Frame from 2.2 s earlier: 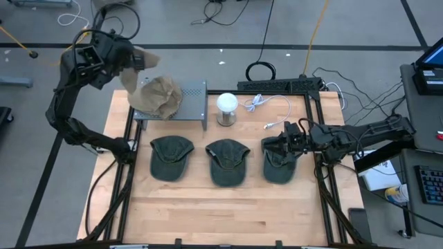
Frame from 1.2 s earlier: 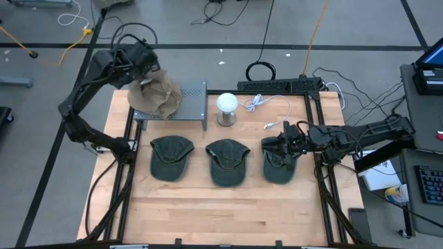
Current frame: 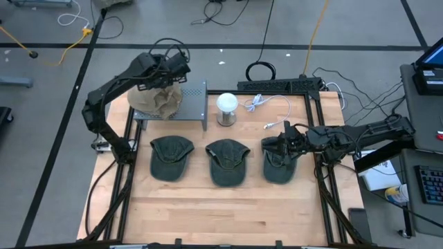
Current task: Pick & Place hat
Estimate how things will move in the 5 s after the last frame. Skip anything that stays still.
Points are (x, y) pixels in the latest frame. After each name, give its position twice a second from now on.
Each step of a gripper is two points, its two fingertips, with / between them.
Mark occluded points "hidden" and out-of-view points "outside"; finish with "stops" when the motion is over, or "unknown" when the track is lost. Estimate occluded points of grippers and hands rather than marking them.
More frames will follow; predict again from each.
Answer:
robot's left gripper: (163, 80)/(164, 79) (163, 87)/(164, 87) (155, 101)/(157, 101) (155, 104)/(161, 104) (161, 92)/(169, 90) (176, 80)/(184, 80) (194, 97)/(194, 102) (195, 115)/(192, 120) (195, 122)/(191, 128) stops
robot's right gripper: (263, 147)/(263, 145) (263, 147)/(263, 145) (263, 147)/(263, 145) (263, 147)/(263, 145) (263, 147)/(263, 145) (263, 144)/(263, 143) (263, 145)/(264, 140) (262, 156)/(265, 156) (277, 170)/(283, 173) (293, 169)/(300, 171) (292, 173)/(299, 174)

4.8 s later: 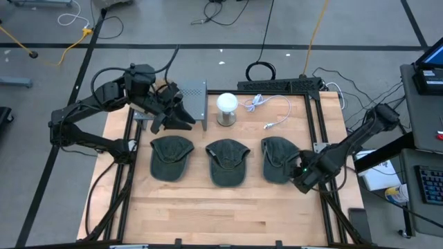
dark green baseball cap: (280, 159) (279, 159) (273, 157) (267, 151) (263, 127) (255, 107) (248, 89) (242, 83) (241, 78) stops
robot's left gripper: (195, 123)/(192, 129) (195, 123)/(192, 128) (197, 116)/(196, 121) (198, 115)/(197, 119) (199, 110)/(200, 111) (202, 102)/(203, 98) (203, 92)/(203, 87) (204, 88)/(205, 82) (215, 87)/(215, 81) (214, 79)/(214, 73) (214, 77)/(214, 70)
robot's right gripper: (293, 172)/(300, 173) (285, 171)/(291, 172) (285, 169)/(285, 169) (285, 160)/(285, 160) (287, 132)/(287, 131) (276, 104)/(276, 104) (272, 85)/(272, 85) (268, 73)/(268, 73) (262, 74)/(262, 74) (267, 70)/(267, 69) (266, 72)/(267, 71)

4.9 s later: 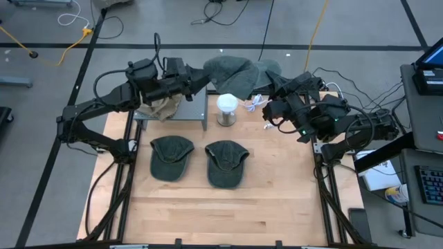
dark green baseball cap: (241, 76) (239, 80) (242, 81) (218, 88) (202, 90) (197, 83) (190, 76) (185, 78) (186, 82) (186, 85) (186, 88)
robot's left gripper: (213, 77)/(213, 71) (217, 77)/(217, 76) (212, 69)/(212, 69) (204, 70)/(204, 70) (194, 71)/(194, 71) (186, 67)/(186, 67) (184, 64)/(184, 64) (186, 64)/(186, 64) (182, 70)/(182, 70) (180, 78)/(180, 78) (178, 80)/(178, 80)
robot's right gripper: (266, 72)/(267, 71) (264, 74)/(264, 74) (267, 78)/(269, 76) (265, 93)/(269, 90) (245, 131)/(250, 122) (241, 163)/(243, 156) (238, 167)/(239, 160) (236, 157)/(238, 151) stops

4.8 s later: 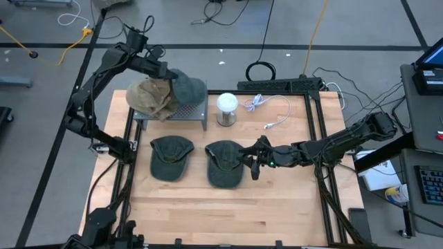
robot's left gripper: (178, 77)/(178, 77) (176, 82)/(176, 82) (170, 75)/(170, 75) (162, 82)/(163, 82) (162, 79)/(165, 79) (157, 62)/(163, 62) (175, 51)/(183, 56) (190, 58)/(197, 65) (191, 69)/(197, 76) (194, 78)/(198, 86) (199, 86)/(202, 95)

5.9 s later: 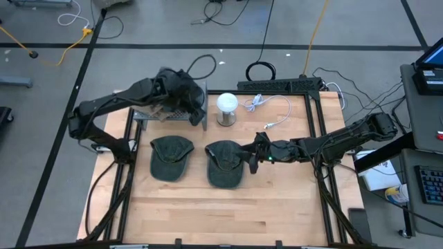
dark green baseball cap: (226, 163) (226, 163) (226, 163) (226, 163) (226, 163) (226, 160) (228, 154) (232, 140) (236, 126) (241, 112) (244, 99)
robot's left gripper: (202, 106)/(206, 113) (206, 130)/(211, 135) (205, 149)/(210, 155) (205, 153)/(209, 159) (202, 154)/(207, 160) (202, 154)/(207, 160) (203, 150)/(208, 156) (203, 146)/(207, 151) (203, 148)/(207, 153) (211, 134)/(212, 139) (199, 92)/(198, 103)
robot's right gripper: (236, 153)/(238, 147) (239, 173)/(241, 172) (249, 175)/(253, 176) (246, 172)/(251, 173) (235, 172)/(240, 174) (236, 173)/(237, 173) (242, 164)/(242, 164) (256, 142)/(256, 142) (261, 129)/(261, 129) (265, 115)/(266, 115) (274, 105)/(274, 105)

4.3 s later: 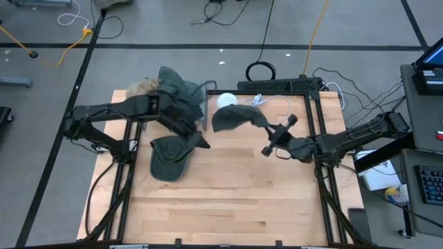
dark green baseball cap: (239, 118) (244, 102) (243, 96) (236, 83) (233, 73) (234, 70) (233, 70) (229, 77) (212, 86) (199, 88) (184, 81)
robot's left gripper: (207, 144)/(210, 148) (207, 109)/(206, 116) (192, 80)/(193, 89) (192, 80)/(190, 82) (194, 74)/(191, 70) (210, 79)/(209, 75) (215, 79)/(214, 77) (206, 69)/(206, 69) (197, 67)/(196, 66) (186, 68)/(186, 68) (178, 64)/(177, 65)
robot's right gripper: (262, 123)/(262, 123) (270, 108)/(270, 108) (272, 99)/(272, 99) (257, 84)/(257, 84) (263, 70)/(263, 70) (264, 69)/(264, 69) (263, 70)/(263, 69) (258, 78)/(259, 77) (247, 112)/(249, 110) (247, 140)/(248, 138) (247, 142)/(248, 140)

